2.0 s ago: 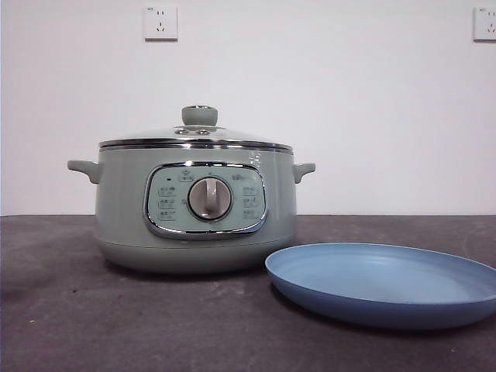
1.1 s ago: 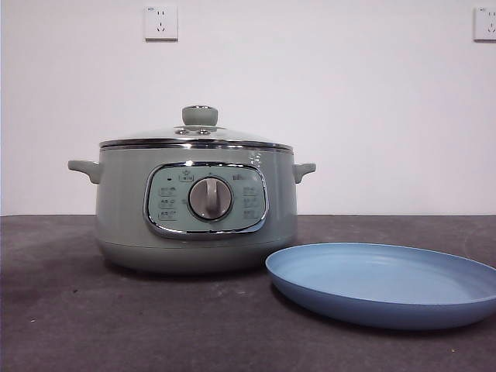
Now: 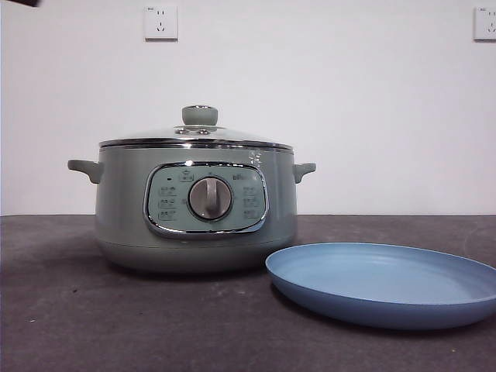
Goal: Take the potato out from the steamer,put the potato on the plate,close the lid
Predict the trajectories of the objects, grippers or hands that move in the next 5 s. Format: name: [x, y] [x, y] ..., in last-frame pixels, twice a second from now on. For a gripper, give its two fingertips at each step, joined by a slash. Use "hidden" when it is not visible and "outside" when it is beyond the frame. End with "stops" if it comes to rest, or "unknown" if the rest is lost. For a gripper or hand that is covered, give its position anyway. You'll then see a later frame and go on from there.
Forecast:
glass steamer lid: [196, 132] [196, 132] [196, 132] [196, 132] [196, 132] [172, 77] [97, 10] hidden hidden hidden hidden
left gripper: [39, 5]/[77, 0] [133, 47]/[177, 20] [178, 96]/[222, 85] [185, 123]/[226, 116] [190, 122]/[220, 119] [165, 57]/[195, 53] outside outside outside outside outside
right gripper: outside outside outside outside outside [442, 0]/[484, 16] [308, 3]/[360, 65] [199, 68]/[260, 106] [177, 146]/[246, 159] [181, 184]/[234, 186] [187, 136]/[231, 134]

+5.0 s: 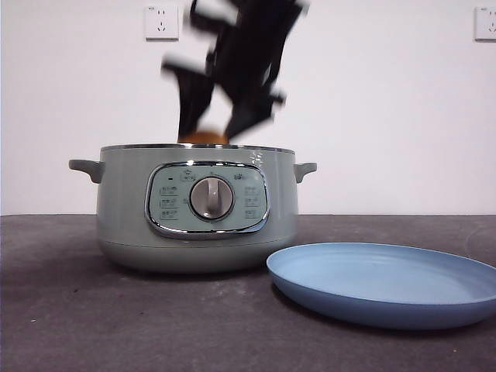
glass steamer lid: hidden hidden [79, 0] [110, 7] [146, 47] [176, 98] [188, 120] [193, 127] [199, 129] stops
orange-brown potato: [204, 149] [339, 3] [393, 33] [397, 177] [398, 249] [393, 264] [387, 261] stops
left gripper: outside outside outside outside [142, 23]/[172, 19] [170, 79]/[198, 74] [181, 103]/[209, 99] [187, 112]/[215, 109] [192, 115]/[220, 113] [188, 109]/[221, 104] [167, 48]/[213, 29]
right gripper: [181, 142]/[226, 139] [313, 0]/[360, 0] [362, 16]/[422, 7] [363, 166]/[419, 156] [364, 238]/[418, 231] [358, 252]/[418, 248] [345, 249]/[424, 256] [342, 191]/[423, 208] [346, 167]/[425, 188] [350, 146]/[430, 171] [351, 116]/[423, 150]

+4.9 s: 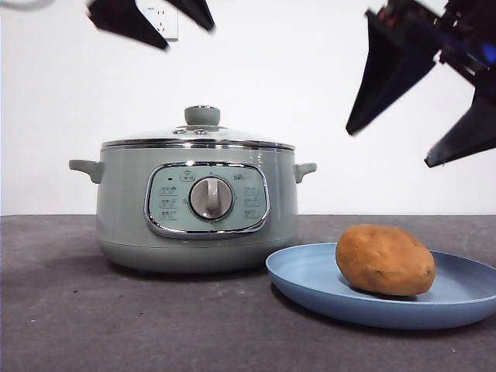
right gripper: [350, 133]/[428, 165] [356, 47]/[405, 91] [347, 5]/[386, 51] [341, 0]/[380, 43] [341, 0]/[380, 43] [341, 0]/[380, 43] [341, 0]/[380, 43] [341, 0]/[380, 43] [341, 0]/[380, 43] [341, 0]/[380, 43] outside

